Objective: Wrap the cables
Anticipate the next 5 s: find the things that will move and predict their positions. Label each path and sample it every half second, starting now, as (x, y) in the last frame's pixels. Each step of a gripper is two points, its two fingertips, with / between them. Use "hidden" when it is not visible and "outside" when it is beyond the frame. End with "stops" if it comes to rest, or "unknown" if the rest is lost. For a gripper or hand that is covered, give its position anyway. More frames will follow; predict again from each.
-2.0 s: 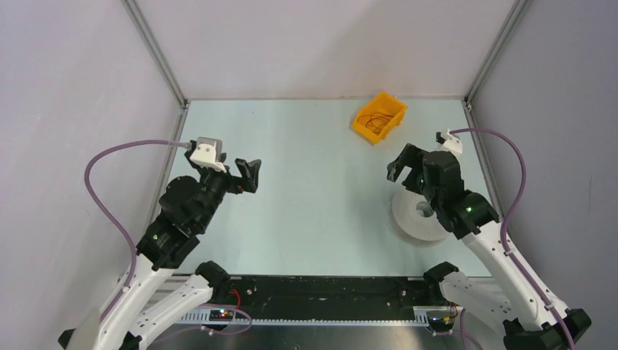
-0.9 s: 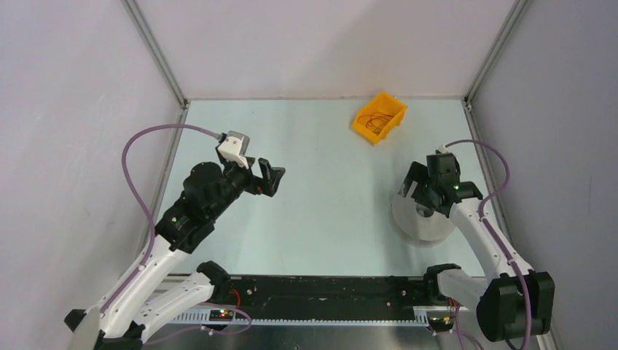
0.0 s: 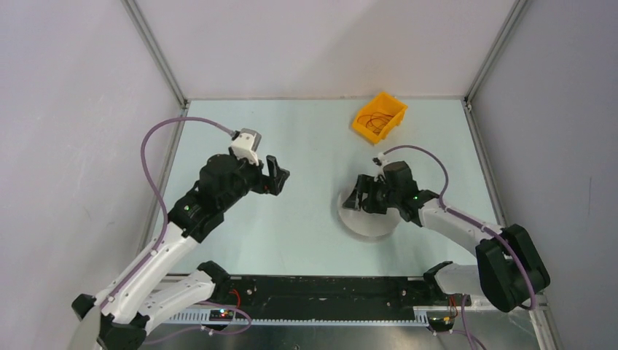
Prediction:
white spool: (368, 210) (359, 209) (357, 209) (359, 207) (332, 183) (310, 185) (305, 188) (305, 187) (306, 186) (306, 186) (297, 190)
robot's left gripper: (265, 165)/(288, 172) (291, 189)/(308, 189) (317, 199)/(328, 195) (339, 198)/(339, 198) (324, 177)/(324, 177) (311, 185)/(311, 185) (297, 178)/(312, 184) (276, 163)/(293, 167) (281, 173)/(292, 178) (290, 179)/(290, 179) (282, 182)/(282, 182)
robot's right gripper: (344, 205)/(361, 207) (341, 198)/(357, 199) (364, 192)/(382, 190) (367, 193)/(385, 190) (367, 193)/(385, 190) (366, 197)/(383, 196) (366, 198)/(384, 197) (367, 199)/(384, 197) (367, 197)/(384, 195) (369, 170)/(386, 171) (381, 118)/(398, 119)

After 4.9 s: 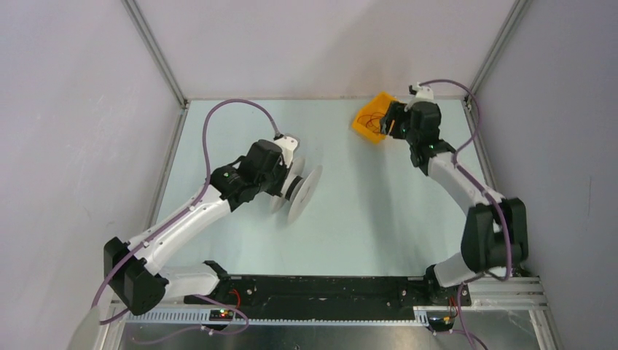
white spool: (296, 189) (302, 195) (302, 197) (301, 198) (300, 198) (300, 198) (299, 199) stops
thin red cable: (377, 122) (377, 122) hidden hidden hidden (378, 97) (369, 118) (346, 164) (358, 179) (365, 196) (365, 196)
robot's right gripper: (381, 121)/(398, 123) (372, 129)/(384, 121) (374, 128)/(381, 117) (376, 129)/(380, 119) (379, 115)/(379, 115) (398, 58)/(398, 58) (408, 78)/(408, 78) (377, 99)/(377, 99) (395, 124)/(395, 124) (408, 148)/(420, 151) (347, 201)/(357, 197)

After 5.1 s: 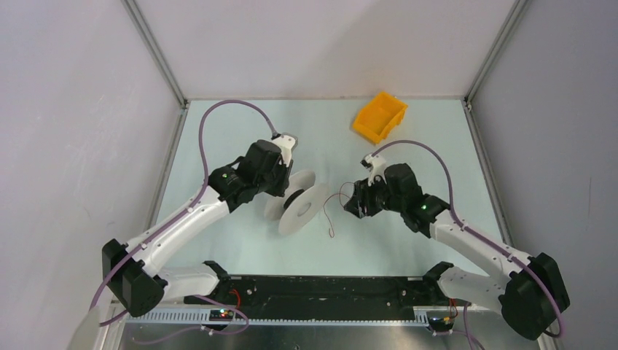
thin red cable: (365, 196) (365, 196) (365, 196) (365, 193) (356, 194) (354, 189) (355, 189) (355, 191) (355, 194) (353, 195) (349, 193)
robot's left gripper: (282, 182)/(287, 184) (283, 183)/(288, 184) (283, 185)/(287, 187) (282, 185)/(287, 186) (277, 175)/(285, 179) (305, 182)/(311, 196) (324, 183)/(327, 192) (322, 179)/(322, 179) (317, 185)/(317, 185) (304, 182)/(304, 182) (297, 183)/(297, 183)
robot's right gripper: (345, 206)/(355, 201) (330, 218)/(340, 216) (327, 216)/(334, 216) (329, 213)/(329, 213) (334, 182)/(334, 182) (332, 169)/(332, 169) (330, 169)/(330, 169) (332, 168)/(335, 173) (339, 177)/(346, 165) (319, 180)/(320, 165) (305, 175)/(305, 173)

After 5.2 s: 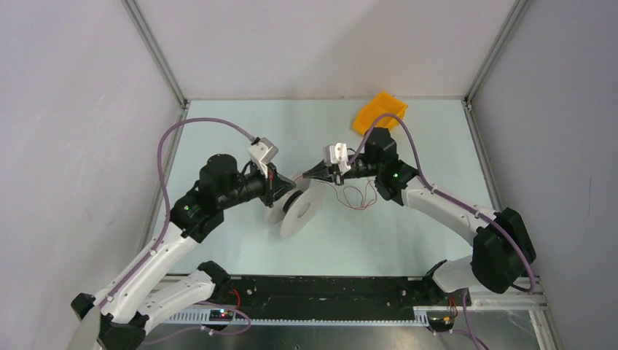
white spool: (295, 203) (295, 203) (295, 203) (295, 203) (292, 206) (289, 210) (287, 210) (286, 211) (283, 208) (279, 202) (279, 192)
thin red cable: (348, 192) (346, 176) (341, 176) (337, 191) (337, 193) (336, 195) (336, 195) (334, 195) (334, 194) (333, 192) (326, 190)
robot's left gripper: (295, 184)/(295, 184) (264, 179)/(278, 187) (256, 181)/(272, 188) (261, 183)/(278, 191) (271, 191)/(285, 198) (276, 192)/(286, 197) (277, 192)/(281, 194) (273, 198)/(276, 199) (273, 198)/(273, 198) (265, 190)/(265, 190) (260, 184)/(260, 184)
robot's right gripper: (303, 174)/(303, 174) (326, 118)/(326, 118) (298, 158)/(298, 158) (294, 178)/(294, 178) (295, 187)/(295, 187) (296, 189)/(296, 189) (294, 190)/(294, 190) (294, 191)/(294, 190) (293, 184)/(291, 177) (313, 165)/(317, 153) (321, 194)/(325, 179)

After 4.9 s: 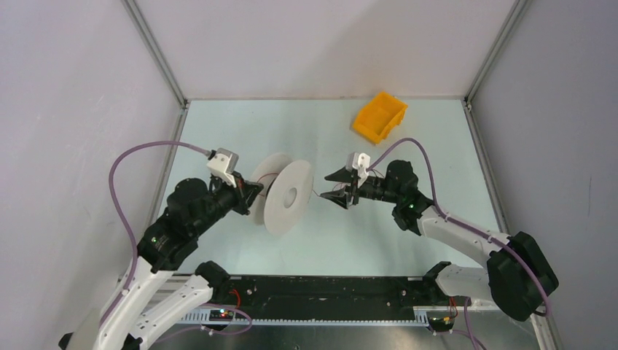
white spool: (280, 192) (273, 182) (268, 169) (253, 142) (239, 119) (255, 131) (274, 142) (280, 139) (287, 139) (287, 161) (283, 181)
thin red cable: (327, 190) (315, 190) (304, 190) (291, 187) (274, 181) (268, 181) (271, 187) (275, 192) (285, 208) (296, 222) (299, 224)
robot's left gripper: (261, 184)/(261, 184) (248, 170)/(248, 170) (246, 162)/(246, 162) (234, 138)/(234, 138) (210, 118)/(210, 118) (237, 128)/(237, 128) (249, 137)/(249, 137) (252, 132)/(252, 132) (273, 126)/(273, 126) (271, 152)/(271, 152) (270, 166)/(270, 166)
robot's right gripper: (321, 193)/(325, 178) (315, 192)/(319, 178) (293, 197)/(294, 185) (295, 203)/(295, 202) (335, 175)/(336, 174) (314, 182)/(321, 170) (295, 180)/(299, 163) (291, 185)/(292, 184) (295, 226)/(295, 226) (300, 224)/(300, 224) (310, 211)/(310, 211)

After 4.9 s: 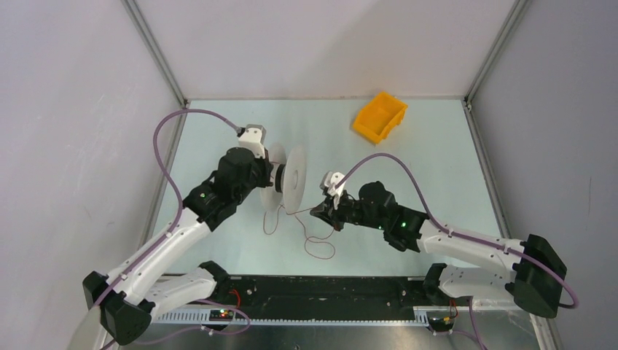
white spool: (284, 179) (279, 190) (276, 198) (279, 196) (280, 188) (279, 179) (271, 160) (253, 142) (249, 145) (261, 170) (267, 193)
thin red cable: (298, 224) (301, 218) (305, 208) (310, 199) (309, 203) (293, 205) (283, 204) (283, 201) (278, 204) (282, 208) (297, 198)
robot's left gripper: (271, 165)/(271, 165) (269, 175)/(269, 175) (271, 183)/(271, 183) (263, 177)/(263, 177) (264, 170)/(264, 170) (259, 162)/(259, 162) (248, 150)/(248, 150) (228, 133)/(228, 133) (226, 137)/(226, 137) (245, 157)/(245, 157) (261, 179)/(261, 179)
robot's right gripper: (311, 212)/(311, 212) (298, 196)/(298, 196) (304, 164)/(305, 163) (316, 175)/(317, 174) (310, 193)/(310, 193) (305, 204)/(304, 202) (295, 217)/(294, 215) (290, 236)/(290, 235) (275, 239)/(275, 239) (281, 211)/(281, 211) (303, 175)/(303, 174)

